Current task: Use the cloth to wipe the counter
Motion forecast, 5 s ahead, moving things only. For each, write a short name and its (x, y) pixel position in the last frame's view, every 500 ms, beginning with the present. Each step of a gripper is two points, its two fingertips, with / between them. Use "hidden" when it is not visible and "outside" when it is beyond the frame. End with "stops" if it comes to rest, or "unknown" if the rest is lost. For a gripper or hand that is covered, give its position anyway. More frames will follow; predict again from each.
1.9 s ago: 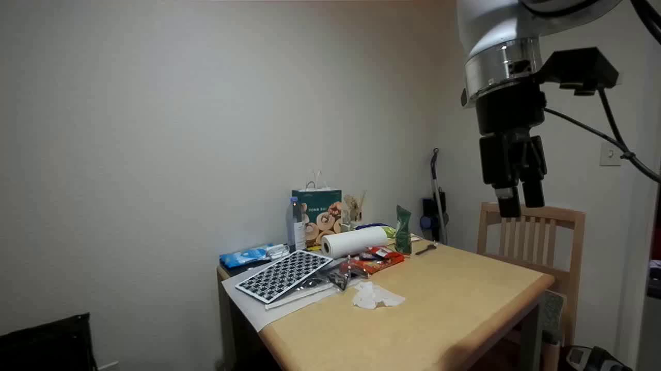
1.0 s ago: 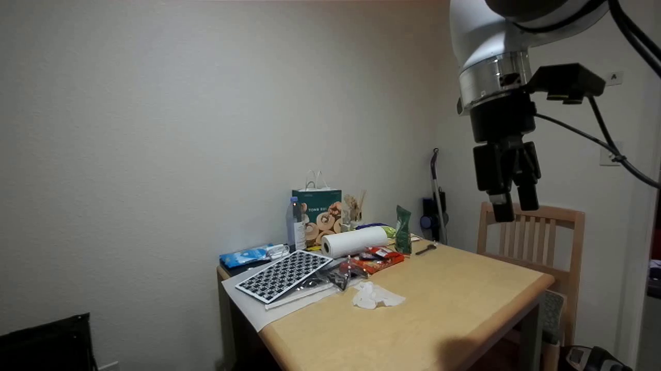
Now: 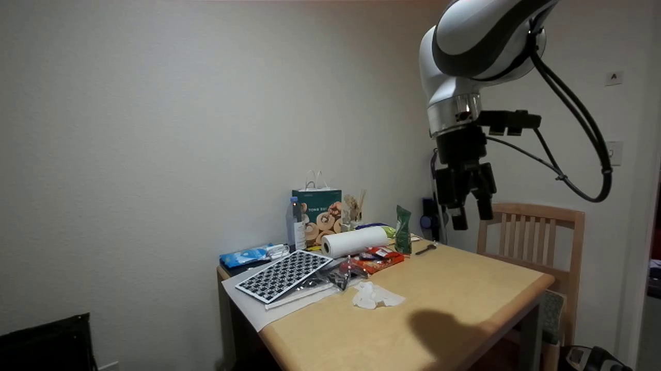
gripper: (487, 220)/(462, 231) (473, 246)/(450, 261) (469, 250)/(446, 265) (434, 260)/(410, 273) (428, 261)/(404, 273) (412, 267)/(388, 277) (408, 268)/(384, 279) (401, 274)/(378, 284) (398, 275)/(375, 286) (395, 281)/(372, 292) (395, 288)/(372, 299)

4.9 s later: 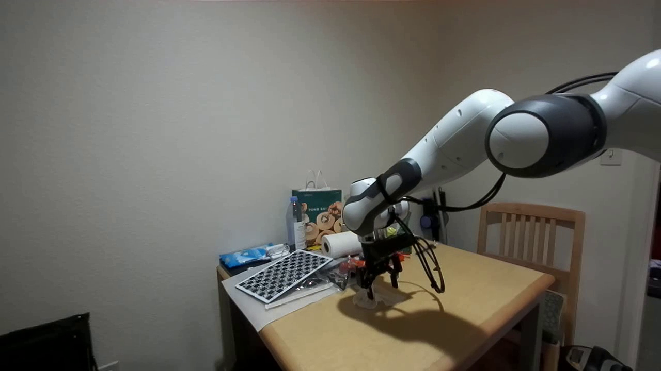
white cloth: (377, 296) (377, 296) (379, 296) (382, 296) (388, 303) (388, 304) (388, 307) (387, 312) (384, 319) (373, 328) (352, 341)
gripper: (395, 288)/(372, 299) (392, 285)/(369, 295) (394, 290)/(374, 298) (390, 296)/(382, 300) (392, 305)/(392, 305) (392, 306)/(392, 306) (392, 309)/(392, 309) (391, 314)/(391, 314) (389, 323)/(389, 323) (370, 331)/(370, 332) (359, 334)/(359, 335)

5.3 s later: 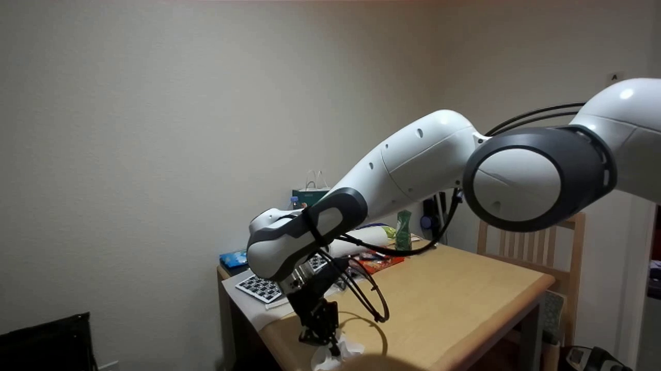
white cloth: (337, 353) (359, 337) (380, 324) (400, 316) (420, 309) (414, 318) (399, 332) (367, 341) (354, 344) (336, 361) (336, 367)
gripper: (338, 352)/(338, 353) (350, 350)/(350, 350) (400, 320)/(399, 320) (407, 318)/(407, 318) (434, 311)/(433, 311) (415, 325)/(415, 325) (403, 332)/(403, 333) (370, 344)/(370, 344) (357, 346)/(357, 346) (340, 361)/(339, 361) outside

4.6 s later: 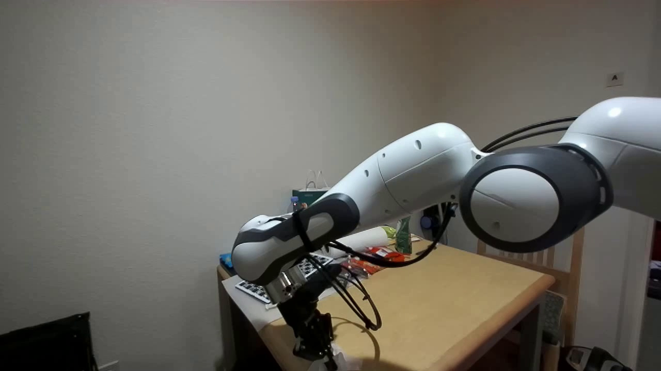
white cloth: (333, 365) (337, 367) (347, 366) (363, 358) (374, 352) (392, 343) (400, 338) (419, 331) (438, 324) (448, 321) (441, 327)
gripper: (335, 368)/(335, 368) outside (351, 367)/(351, 368) (367, 358)/(367, 358) (377, 351)/(376, 351) (400, 343)/(400, 343) (402, 334)/(401, 334) (428, 320)/(428, 320) (431, 317)/(431, 317) (468, 326)/(468, 326) (464, 329)/(463, 329)

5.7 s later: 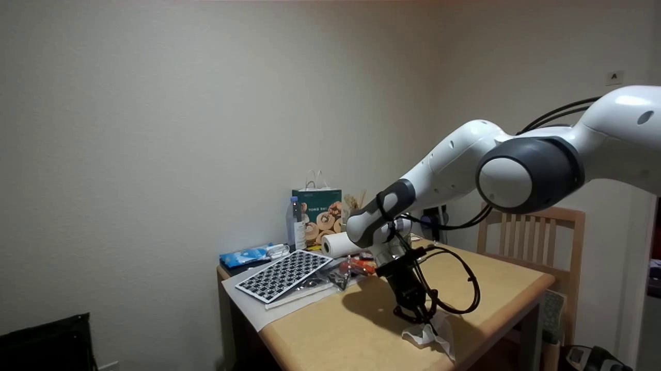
white cloth: (432, 335) (421, 344) (410, 354) (393, 360) (383, 366) (368, 369) (356, 370) (358, 370) (364, 370) (371, 370) (388, 362)
gripper: (436, 338)/(436, 338) (427, 347)/(427, 347) (411, 364)/(410, 364) (401, 368)/(400, 368) outside outside outside outside outside outside (392, 367)/(392, 367)

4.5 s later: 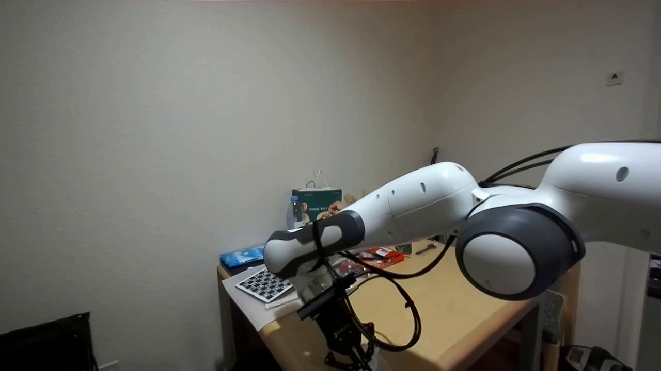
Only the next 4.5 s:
white cloth: (372, 370) (389, 361) (394, 353) (402, 344) (417, 333) (418, 323) (425, 313) (416, 300) (405, 293) (399, 296)
gripper: outside (393, 365)/(393, 365) (396, 361)/(395, 361) (405, 348)/(405, 348) (416, 336)/(416, 336) (414, 327)/(414, 327) (421, 312)/(421, 312) (411, 302)/(410, 302) (397, 290)/(397, 290) (394, 295)/(394, 295)

